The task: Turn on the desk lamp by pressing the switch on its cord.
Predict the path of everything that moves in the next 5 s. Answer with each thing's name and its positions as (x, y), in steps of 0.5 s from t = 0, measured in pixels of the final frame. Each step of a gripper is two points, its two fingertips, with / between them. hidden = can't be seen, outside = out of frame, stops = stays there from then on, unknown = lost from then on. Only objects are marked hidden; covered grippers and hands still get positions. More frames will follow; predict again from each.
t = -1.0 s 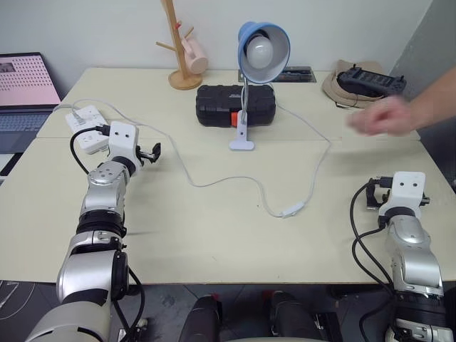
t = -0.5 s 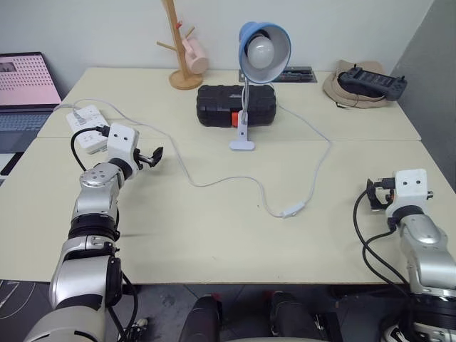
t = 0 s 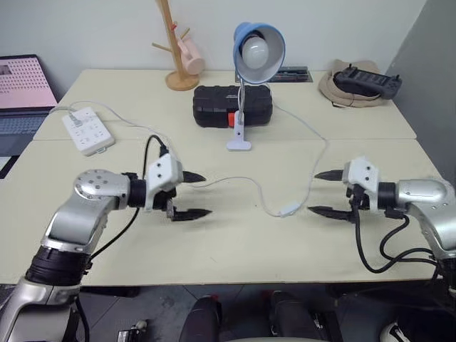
white inline cord switch: (291, 209) (291, 209) (288, 206) (280, 184) (271, 168) (269, 174) (270, 172) (266, 169) (255, 173) (243, 181) (232, 188)
left gripper: (207, 179)/(212, 212) (213, 194)/(216, 229) (216, 195)/(219, 230) (228, 185)/(235, 207) (250, 171)/(259, 175) (265, 168)/(273, 170) (266, 166)/(271, 167) (262, 165)/(266, 167) (231, 172)/(241, 179) (199, 172)/(212, 187) (167, 172)/(182, 196)
right gripper: (314, 176)/(307, 207) (296, 190)/(299, 220) (292, 198)/(294, 213) (289, 183)/(285, 190) (284, 170)/(277, 176) (283, 176)/(276, 182) (282, 177)/(275, 182) (278, 174)/(271, 179) (270, 173)/(263, 184) (263, 174)/(257, 193) (256, 174)/(251, 202)

